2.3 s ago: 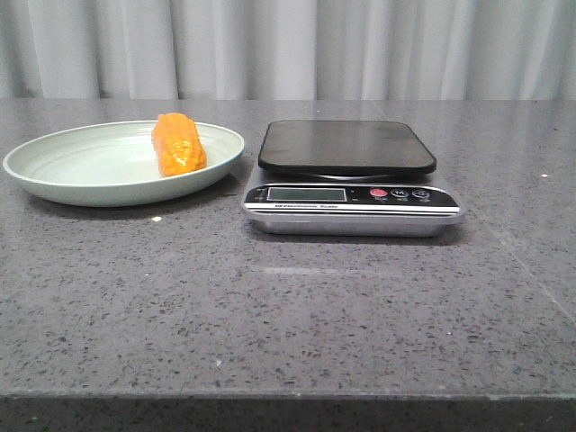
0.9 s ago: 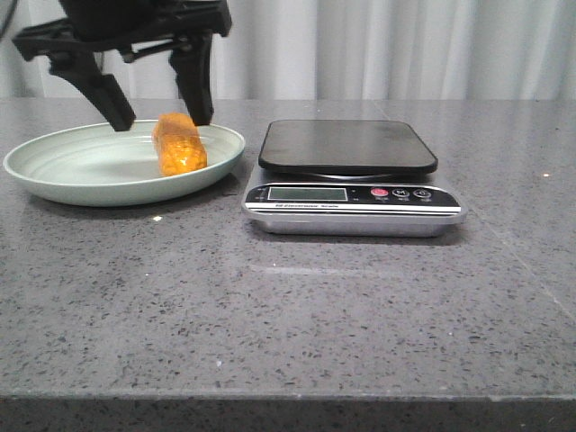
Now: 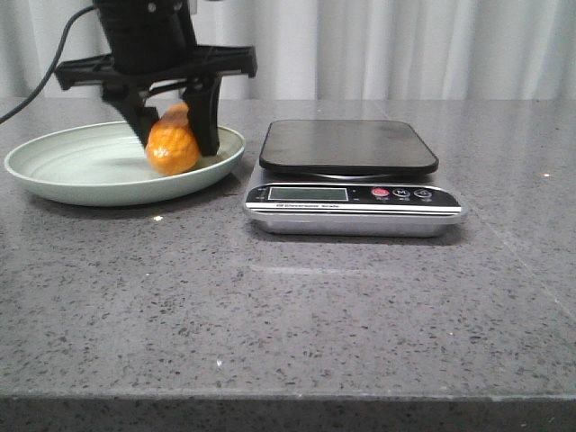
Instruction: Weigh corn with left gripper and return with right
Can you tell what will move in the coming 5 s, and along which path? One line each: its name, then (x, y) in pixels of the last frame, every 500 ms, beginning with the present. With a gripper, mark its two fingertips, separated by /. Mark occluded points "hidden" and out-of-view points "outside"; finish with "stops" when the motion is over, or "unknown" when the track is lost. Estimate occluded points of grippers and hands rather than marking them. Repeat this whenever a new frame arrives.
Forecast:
orange corn cob: (176, 139) (283, 96) (333, 115) stops
left gripper: (153, 149)/(210, 154) (262, 110)/(319, 110) (298, 129)/(375, 132) outside outside outside outside outside outside outside outside

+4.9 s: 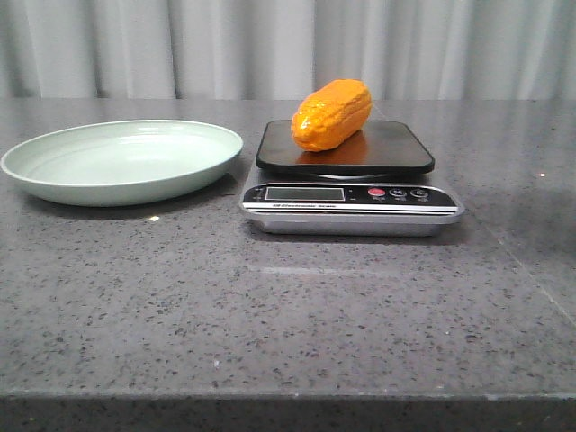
orange corn cob: (333, 115) (333, 115) (333, 115) (291, 120) (186, 132) (167, 147) stops
right gripper: outside (336, 21)/(412, 29) (303, 88)/(381, 94) (253, 143)/(325, 147) (150, 155)/(218, 160) (151, 114)/(239, 121) (277, 0)/(356, 16) outside outside outside outside

